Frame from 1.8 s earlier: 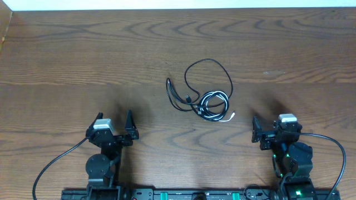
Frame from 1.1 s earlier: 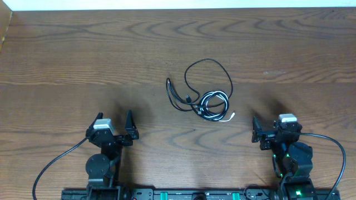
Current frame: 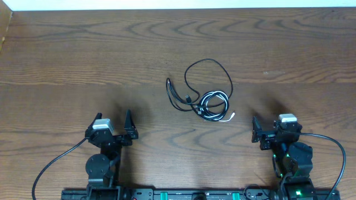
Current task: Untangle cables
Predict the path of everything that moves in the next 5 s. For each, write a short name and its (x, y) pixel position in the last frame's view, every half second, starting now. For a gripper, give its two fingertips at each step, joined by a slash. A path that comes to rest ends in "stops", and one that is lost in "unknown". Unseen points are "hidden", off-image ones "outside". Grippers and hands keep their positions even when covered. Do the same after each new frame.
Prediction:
robot's left gripper: (101, 114)/(129, 112) (102, 114)/(129, 112) (102, 114)/(129, 112) (101, 117)/(128, 114) (102, 111)/(129, 108) (110, 109)/(137, 106) (138, 115)/(158, 112) (164, 133)/(180, 121) (188, 128)/(203, 114) (203, 125)/(214, 111) (205, 118)/(211, 110)

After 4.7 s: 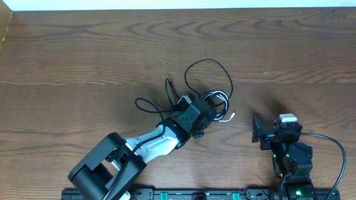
black cable: (200, 94) (200, 93) (202, 96) (193, 102) (195, 104) (199, 111) (208, 113) (217, 114) (231, 117) (241, 120) (231, 120)
white cable: (215, 107) (215, 106) (212, 115) (192, 124) (191, 127) (189, 133) (197, 132) (205, 131) (219, 130) (229, 129) (220, 122)
robot's left gripper: (205, 122)/(215, 110) (205, 116)/(208, 113) (196, 120)/(197, 120) (178, 120)/(179, 120) (177, 120)/(178, 120) (175, 124)/(177, 124) (185, 119)/(186, 119) (199, 120)/(200, 120) (222, 121)/(223, 121) (236, 122)/(237, 122) (226, 114)/(226, 115)
robot's right gripper: (254, 118)/(283, 115) (254, 118)/(283, 115) (254, 118)/(283, 115) (254, 118)/(283, 115) (254, 118)/(283, 115) (254, 118)/(283, 115) (247, 119)/(272, 115) (234, 126)/(243, 129) (231, 128)/(237, 133) (230, 130)/(231, 132) (231, 131)/(231, 131)

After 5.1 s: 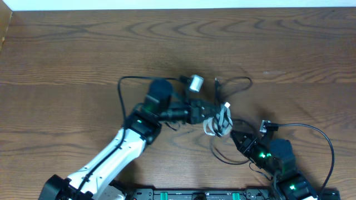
black cable: (229, 119) (217, 117) (207, 120) (204, 120) (205, 118) (211, 117) (219, 117) (223, 118) (234, 122) (228, 117) (228, 116)
white cable: (218, 120) (205, 117) (192, 124) (187, 126) (189, 122) (199, 120) (209, 117) (215, 118) (230, 121) (228, 118) (229, 115)
robot's left gripper: (220, 109)/(220, 109) (210, 104)/(210, 104) (194, 111)/(194, 111) (179, 111)/(180, 111) (185, 107)/(186, 106) (207, 106)/(207, 106) (216, 103)/(216, 103) (214, 103)/(215, 103) (199, 105)/(199, 105) (177, 116)/(178, 115) (178, 118)/(179, 117)
robot's right gripper: (232, 133)/(232, 133) (236, 137)/(236, 137) (236, 137)/(236, 137) (237, 135)/(237, 135) (237, 127)/(242, 130) (230, 133)/(238, 138) (212, 122)/(219, 130) (216, 126)/(216, 126) (235, 128)/(235, 128) (234, 123)/(235, 123) (238, 120)/(238, 120)

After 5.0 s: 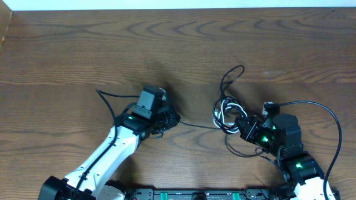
black cable: (228, 116) (237, 127) (239, 133) stops
white cable: (229, 115) (235, 128) (236, 136) (230, 136) stops
robot's left gripper: (178, 118)/(179, 117) (188, 115)/(190, 114) (202, 110)/(203, 109) (204, 107)/(206, 107) (207, 111)/(209, 109) (195, 116)/(214, 112) (176, 118)/(199, 118) (166, 108)/(192, 109) (164, 121)/(188, 113) (191, 140)/(213, 130) (205, 147)/(226, 143)
robot's right gripper: (238, 120)/(238, 120) (243, 135)/(243, 135) (244, 142)/(246, 144) (239, 139)/(246, 148) (230, 133)/(244, 151) (230, 132)/(244, 150) (231, 132)/(245, 150) (231, 132)/(245, 150) (235, 133)/(250, 151) (247, 143)/(267, 161) (262, 126)/(283, 145)

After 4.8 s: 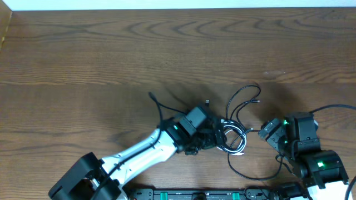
black cable: (239, 132) (240, 132) (238, 123) (236, 120) (234, 116) (234, 115) (228, 121) (224, 123) (222, 124) stops
white cable: (230, 137) (231, 137) (228, 126) (227, 121) (226, 116) (226, 117) (222, 122) (220, 125) stops
robot's left gripper: (203, 147)/(227, 140) (214, 137)/(227, 135) (217, 124)/(218, 124) (208, 110)/(209, 110) (216, 111)/(217, 111) (221, 115)/(222, 115) (212, 112)/(212, 112) (181, 94)/(182, 93) (175, 101)/(186, 99) (179, 116)/(195, 115) (156, 110)/(173, 106)
robot's right gripper: (264, 125)/(286, 145) (259, 128)/(280, 147) (251, 131)/(271, 149) (238, 135)/(246, 143) (225, 131)/(233, 138) (227, 130)/(232, 135) (231, 128)/(231, 128) (246, 120)/(246, 120) (218, 106)/(221, 106) (217, 117)/(227, 118) (209, 128)/(224, 122)

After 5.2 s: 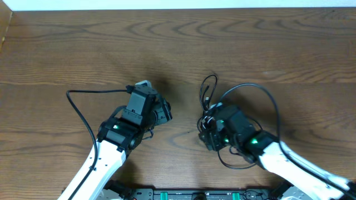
black cable: (221, 124) (221, 124) (216, 120) (214, 119) (214, 118) (215, 116) (215, 116) (206, 113) (200, 112) (202, 114) (201, 114)
white cable: (219, 127) (214, 126) (208, 120) (205, 118) (205, 116) (205, 114) (206, 114) (199, 109) (195, 106) (197, 109) (196, 110)
robot's left gripper: (153, 111)/(170, 105) (153, 111)/(169, 106) (159, 117)/(175, 113) (170, 115)/(185, 115) (177, 116)/(192, 117) (180, 118)/(196, 119) (194, 120)/(205, 120) (183, 124)/(184, 124) (190, 115)/(191, 115) (190, 112)/(191, 113) (191, 111)/(192, 112)
robot's right gripper: (199, 136)/(213, 129) (203, 132)/(203, 132) (196, 109)/(196, 109) (199, 106)/(199, 106) (196, 105)/(196, 105) (200, 101)/(200, 101) (200, 101)/(200, 101) (218, 97)/(218, 97) (219, 98)/(224, 104) (205, 90)/(211, 105) (207, 109)/(207, 109)

